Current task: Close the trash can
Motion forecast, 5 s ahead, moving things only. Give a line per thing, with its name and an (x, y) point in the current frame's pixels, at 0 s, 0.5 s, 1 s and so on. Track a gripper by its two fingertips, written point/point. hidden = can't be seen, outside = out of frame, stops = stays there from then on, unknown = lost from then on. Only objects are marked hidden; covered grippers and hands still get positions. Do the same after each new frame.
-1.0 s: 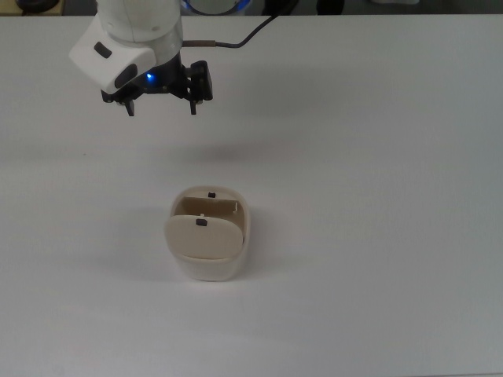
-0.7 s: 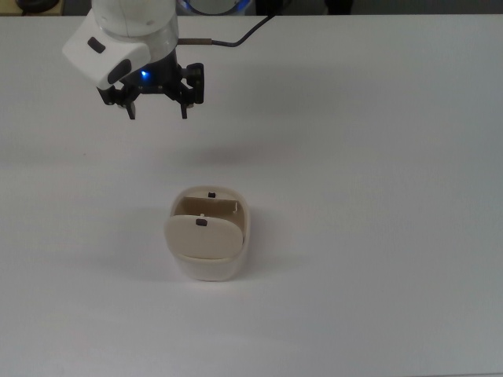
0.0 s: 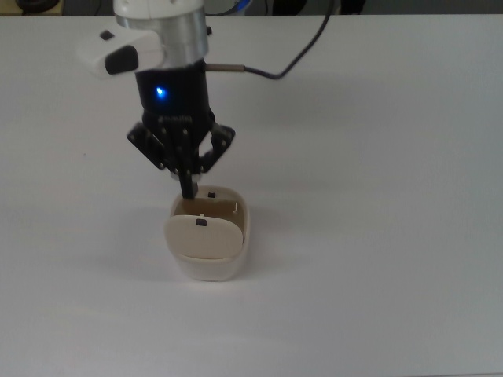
beige trash can lid: (204, 237) (204, 237) (205, 225) stops
black robot gripper: (186, 198)/(192, 198) (200, 239)/(206, 239) (200, 221)/(205, 221) (200, 194)/(205, 195) (200, 196)/(205, 196) (200, 196)/(204, 196) (192, 193)/(197, 193) (178, 170)/(210, 171) (170, 161)/(231, 162) stops

